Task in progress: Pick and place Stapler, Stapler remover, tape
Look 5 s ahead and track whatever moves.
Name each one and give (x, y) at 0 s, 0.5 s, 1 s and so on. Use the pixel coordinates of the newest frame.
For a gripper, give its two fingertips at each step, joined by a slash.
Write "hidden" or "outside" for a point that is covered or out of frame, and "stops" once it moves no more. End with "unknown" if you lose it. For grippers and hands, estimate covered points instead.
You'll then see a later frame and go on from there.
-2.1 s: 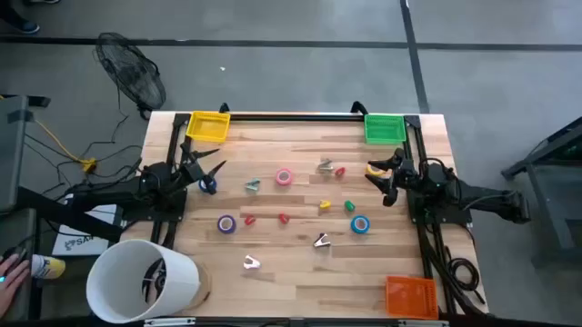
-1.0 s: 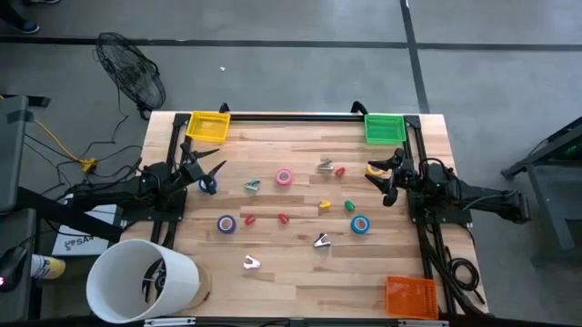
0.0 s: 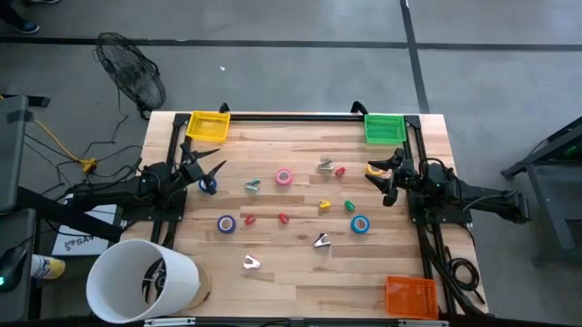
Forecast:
robot's right gripper: (365, 174)/(368, 163) (367, 167)/(371, 156) (372, 155)/(377, 148) (377, 147)/(384, 142) (366, 148)/(375, 142) (346, 170)/(352, 160) (341, 173)/(342, 161) (345, 176)/(343, 165) (344, 174)/(341, 162) (343, 174)/(340, 163) (341, 178)/(339, 168)

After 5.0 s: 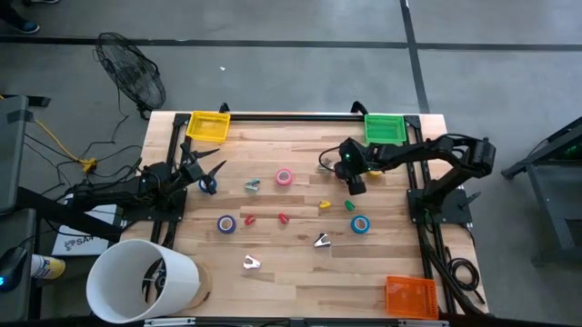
robot's right gripper: (341, 178)/(339, 168) (340, 175)/(340, 171) (350, 165)/(350, 162) (373, 133)/(376, 130) (388, 128)/(391, 126) (384, 127)/(388, 125) (381, 127)/(390, 124) (351, 132)/(357, 126) (332, 156)/(333, 146) (326, 164)/(327, 150) (324, 170)/(322, 157)

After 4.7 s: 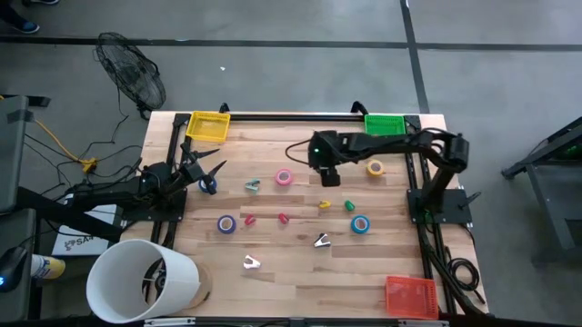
robot's right gripper: (321, 168)/(320, 155) (326, 171)/(324, 158) (332, 172)/(330, 162) (331, 170)/(331, 165) (346, 175)/(347, 170) (361, 195)/(363, 189) (384, 224)/(387, 219) (393, 259)/(397, 255) (407, 291)/(411, 286) (404, 300)/(408, 296) (402, 302)/(409, 294)

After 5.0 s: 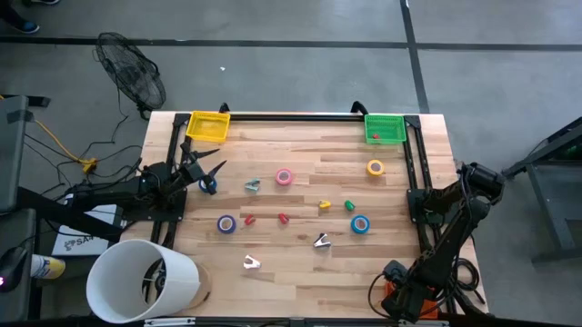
robot's right gripper: (402, 302)/(409, 294) (406, 299)/(416, 290) (382, 248)/(390, 240) (359, 213)/(371, 203) (349, 200)/(362, 189) (350, 202)/(362, 191) (346, 203)/(357, 192) (349, 210)/(360, 199) (350, 211)/(357, 203) (352, 209)/(355, 206) (352, 190)/(355, 188)

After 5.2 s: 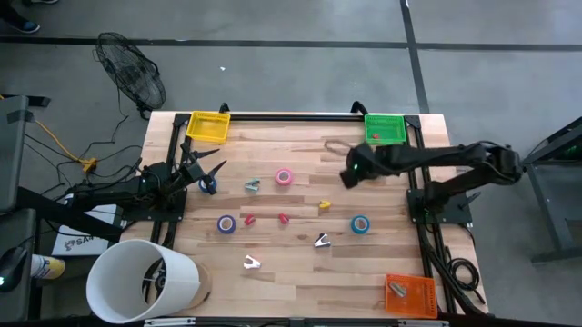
robot's right gripper: (357, 169)/(359, 168) (374, 133)/(377, 133) (378, 125)/(381, 126) (378, 125)/(383, 125) (375, 126)/(385, 125) (353, 125)/(363, 120) (333, 154)/(336, 143) (329, 183)/(328, 169) (328, 202)/(327, 189) (326, 207)/(326, 193) (324, 212)/(324, 199)

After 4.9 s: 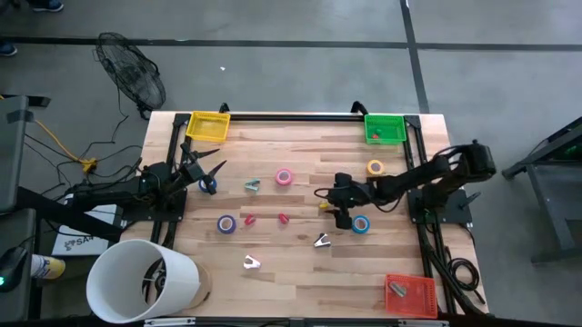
robot's right gripper: (325, 211)/(325, 198) (321, 213)/(321, 202) (322, 209)/(322, 206) (337, 207)/(338, 204) (355, 232)/(356, 230) (378, 264)/(379, 262) (396, 280)/(398, 279) (396, 288)/(398, 286) (396, 291)/(399, 288) (397, 290)/(402, 286) (396, 290)/(404, 282)

